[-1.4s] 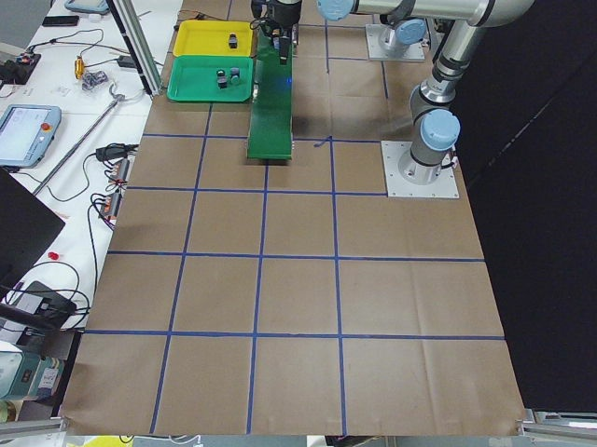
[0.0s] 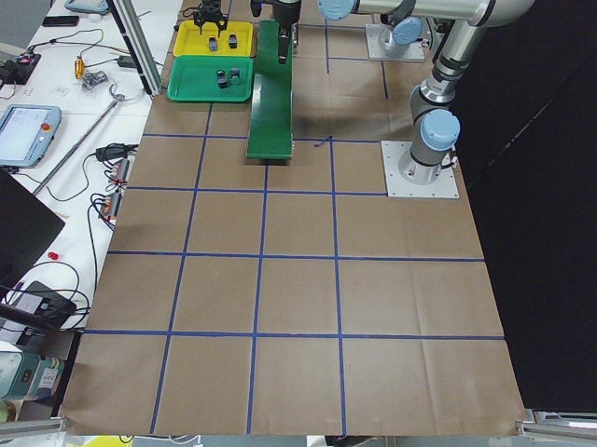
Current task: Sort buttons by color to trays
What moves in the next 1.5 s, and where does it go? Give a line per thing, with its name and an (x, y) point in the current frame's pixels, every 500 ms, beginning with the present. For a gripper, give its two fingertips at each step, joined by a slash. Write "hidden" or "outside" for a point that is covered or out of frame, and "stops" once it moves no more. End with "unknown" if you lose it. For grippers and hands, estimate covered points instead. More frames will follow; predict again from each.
robot's right gripper: (219, 39)/(203, 36) (240, 23)/(222, 18) (261, 7)/outside outside

